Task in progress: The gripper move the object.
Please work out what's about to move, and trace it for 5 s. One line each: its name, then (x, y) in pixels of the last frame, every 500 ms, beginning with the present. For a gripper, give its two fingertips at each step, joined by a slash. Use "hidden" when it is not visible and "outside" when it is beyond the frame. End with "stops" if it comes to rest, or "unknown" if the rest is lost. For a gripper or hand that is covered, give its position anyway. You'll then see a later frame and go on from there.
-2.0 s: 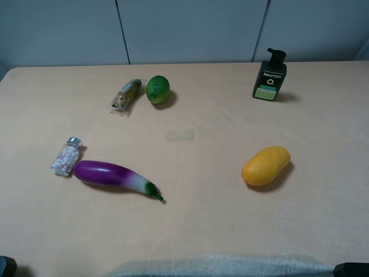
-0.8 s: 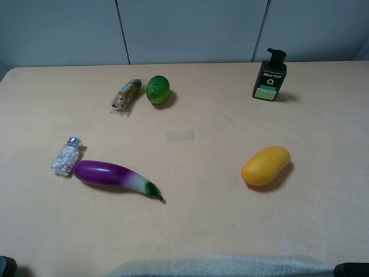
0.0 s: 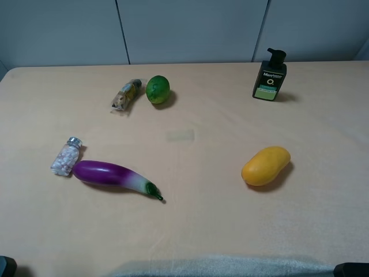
black robot gripper: outside outside (331, 18)/(346, 11) (296, 30)/(313, 20) (278, 51)/(295, 42) (272, 61)/(287, 53) (265, 68)/(279, 61) (263, 77)/(276, 69) (261, 84)/(274, 74) (259, 91)/(272, 79) (259, 92)/(272, 80)

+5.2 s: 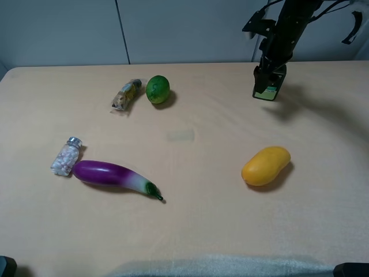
black pump bottle with green label: (270, 77) (270, 78) (277, 74) (284, 69) (291, 65) (317, 36) (343, 10) (365, 17) (363, 66) (360, 99) (349, 126)
black robot gripper: (259, 92)/(272, 80) (263, 87)/(270, 79) (269, 82)/(276, 74) (275, 77)/(283, 69) (282, 71)/(290, 64) (307, 40)/(317, 34) (333, 11)/(345, 8) (358, 13)/(367, 15) (356, 61)/(367, 65) (352, 94)/(365, 100) (341, 119)/(353, 127)

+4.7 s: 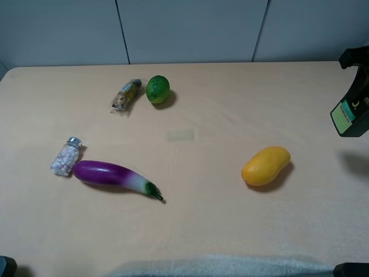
black pump bottle with green label: (359, 109) (341, 139) (334, 145) (326, 150) (321, 153) stops
black robot gripper: (352, 102)/(364, 109) (332, 132)/(345, 139) (324, 139)/(337, 147) (316, 145)/(328, 152) (311, 147)/(323, 155) (313, 150)/(325, 158) (311, 150)/(328, 158) (302, 147)/(334, 155) (301, 141)/(342, 148) (311, 123)/(361, 124) outside

